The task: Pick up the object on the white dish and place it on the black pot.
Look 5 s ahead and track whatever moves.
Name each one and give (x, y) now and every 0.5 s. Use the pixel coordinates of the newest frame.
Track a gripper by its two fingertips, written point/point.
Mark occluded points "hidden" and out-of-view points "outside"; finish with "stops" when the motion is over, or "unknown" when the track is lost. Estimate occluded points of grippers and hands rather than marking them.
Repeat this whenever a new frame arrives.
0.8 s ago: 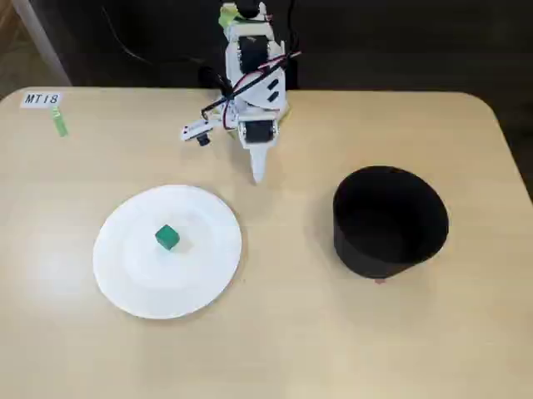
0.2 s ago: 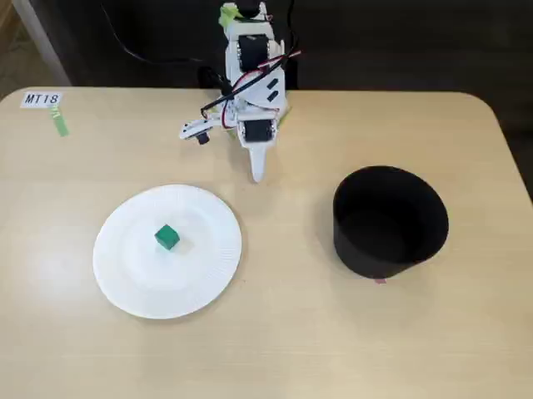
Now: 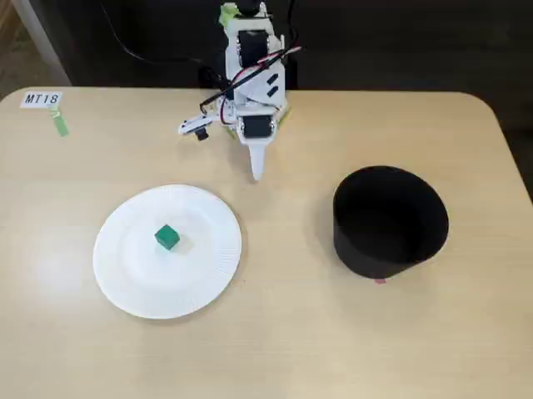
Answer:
small green cube: (167, 237) (167, 237) (167, 237) (167, 237) (173, 233) (182, 227) (191, 220) (261, 210) (372, 196) (394, 199) (377, 246)
gripper: (256, 177)/(256, 177) (239, 168)/(239, 168) (196, 195)/(196, 195) (182, 200)/(155, 229) (175, 217)/(148, 247) (178, 229)/(170, 237) (158, 238)/(148, 245) (334, 185)/(339, 183) (399, 190)/(409, 190) (391, 205)/(405, 206) (378, 198)/(381, 199)

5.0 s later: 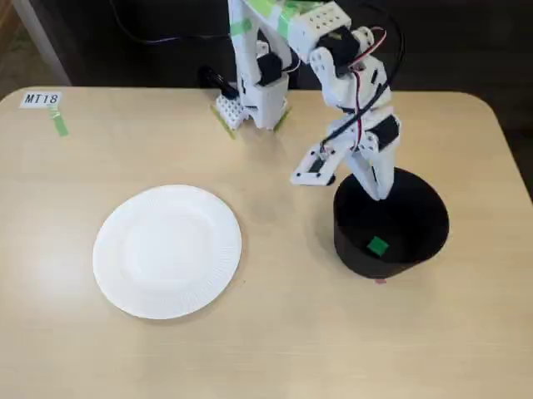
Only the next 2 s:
gripper: (378, 198)/(381, 199) (265, 154)/(265, 154) (257, 164)/(257, 164) (256, 176)/(256, 176) (258, 179)/(258, 180)

